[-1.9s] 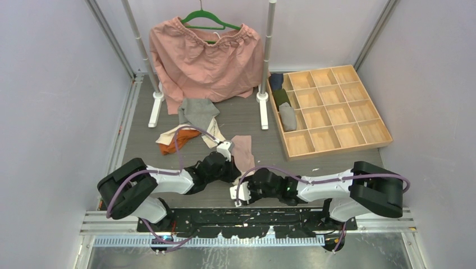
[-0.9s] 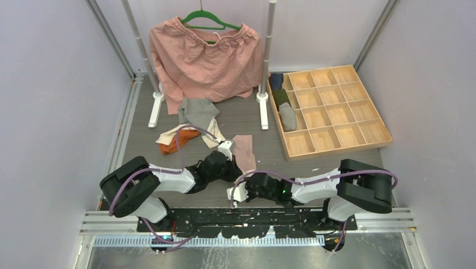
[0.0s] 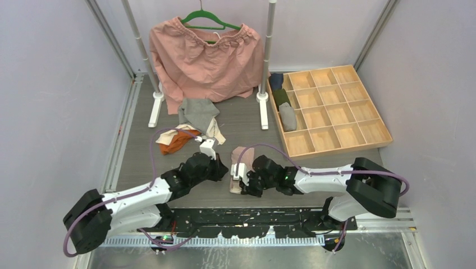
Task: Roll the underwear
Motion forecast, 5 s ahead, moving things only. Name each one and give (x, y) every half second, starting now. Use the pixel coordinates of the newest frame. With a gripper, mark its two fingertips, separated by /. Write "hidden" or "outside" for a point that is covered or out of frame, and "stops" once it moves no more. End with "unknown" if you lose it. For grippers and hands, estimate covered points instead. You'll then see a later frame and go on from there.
pink underwear: (242, 169) (242, 171) (243, 168) (243, 164) stops
robot's left gripper: (227, 168)/(227, 169) (225, 172)/(226, 172) (230, 176)/(231, 176) (234, 169)/(234, 169) (235, 170)/(235, 170) (233, 168)/(233, 168) (233, 167)/(233, 167) (234, 166)/(234, 166) (235, 166)/(235, 166) (236, 169)/(237, 169) (237, 172)/(237, 172)
robot's right gripper: (241, 192)/(241, 191) (240, 188)/(240, 188) (236, 178)/(236, 178) (238, 177)/(238, 177) (237, 175)/(238, 175) (237, 174)/(238, 174) (237, 173)/(240, 171) (243, 170)/(246, 168) (250, 171)/(253, 169) (246, 172)/(249, 163) (245, 187)/(244, 175)

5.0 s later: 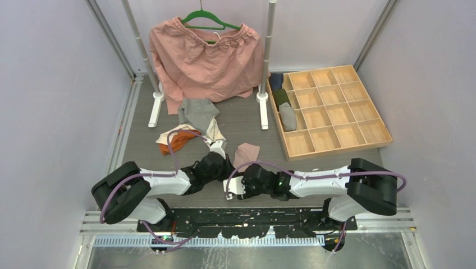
pink underwear: (245, 162) (245, 162) (244, 162) (243, 165) (240, 173) (241, 175) (241, 176) (242, 175) (241, 173) stops
robot's left gripper: (237, 172)/(237, 172) (237, 172)/(238, 172) (237, 173)/(237, 173) (225, 171)/(225, 171) (221, 176)/(221, 176) (229, 178)/(229, 178) (232, 181)/(233, 181) (236, 179)/(236, 179) stops
robot's right gripper: (245, 186)/(244, 175) (243, 184)/(241, 173) (241, 178)/(241, 176) (240, 184)/(240, 182) (238, 191)/(238, 189) (236, 189)/(237, 188) (237, 186)/(238, 185) (238, 185)/(239, 184) (239, 185)/(241, 182) stops

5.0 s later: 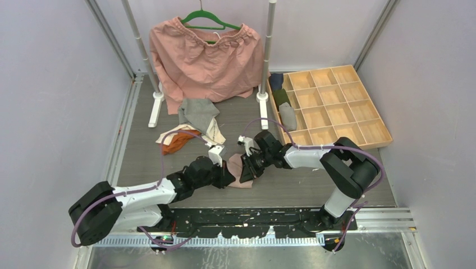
robot's right gripper: (241, 181)/(242, 179) (241, 180)/(243, 179) (241, 179)/(244, 177) (244, 179)/(248, 176) (247, 179)/(251, 176) (248, 178)/(252, 175) (249, 178)/(253, 174) (252, 177)/(255, 175) (254, 166)/(259, 161) (252, 152)/(266, 142) (239, 180)/(245, 163)

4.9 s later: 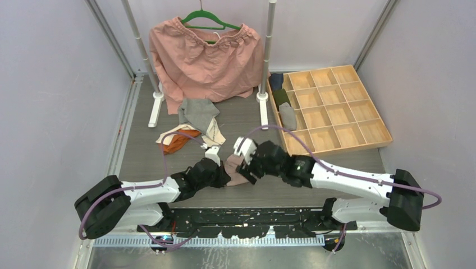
pink underwear: (238, 170) (238, 170) (238, 170) (238, 170) (238, 170) (238, 170) (235, 174) (235, 181) stops
robot's left gripper: (229, 177)/(230, 177) (229, 177)/(230, 177) (230, 177)/(230, 177) (230, 177)/(230, 177) (230, 177)/(230, 177) (230, 177)/(230, 177) (221, 169)/(221, 170) (216, 171)/(217, 171) (220, 174)/(220, 174) (229, 179)/(229, 179) (231, 177)/(232, 177)
robot's right gripper: (241, 173)/(249, 156) (241, 190)/(241, 171) (242, 190)/(238, 173) (242, 188)/(237, 174) (241, 185)/(238, 175) (241, 181)/(240, 179) (236, 187)/(236, 185) (234, 191)/(235, 189) (232, 192)/(233, 191) (233, 189)/(234, 189) (235, 188)/(235, 187)

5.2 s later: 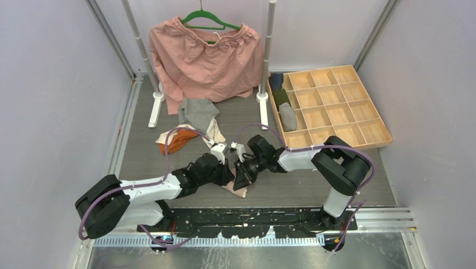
robot's right gripper: (235, 188)/(235, 187) (235, 188)/(236, 187) (236, 187)/(237, 187) (236, 187)/(237, 186) (236, 187)/(237, 186) (236, 187)/(237, 186) (238, 186)/(241, 183) (245, 185)/(249, 181) (251, 181)/(257, 174) (243, 197)/(247, 183) (240, 191)/(243, 178)

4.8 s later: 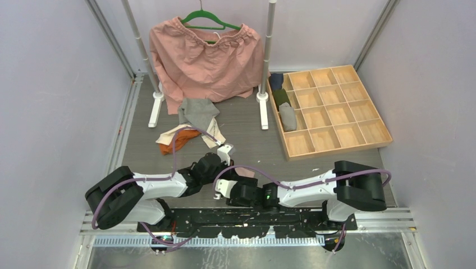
robot's left gripper: (240, 178)/(240, 179) (240, 179)/(241, 179) (230, 169)/(231, 170) (219, 173)/(220, 173) (224, 178)/(224, 178) (231, 177)/(231, 177) (233, 177)/(234, 178) stops
robot's right gripper: (240, 194)/(243, 180) (241, 187)/(242, 183) (235, 187)/(236, 185) (237, 187)/(238, 185) (234, 186)/(235, 185) (233, 185)/(235, 184) (234, 184)/(238, 183) (239, 180)/(246, 177) (241, 181)/(252, 172) (237, 181)/(245, 172) (237, 182)/(242, 177)

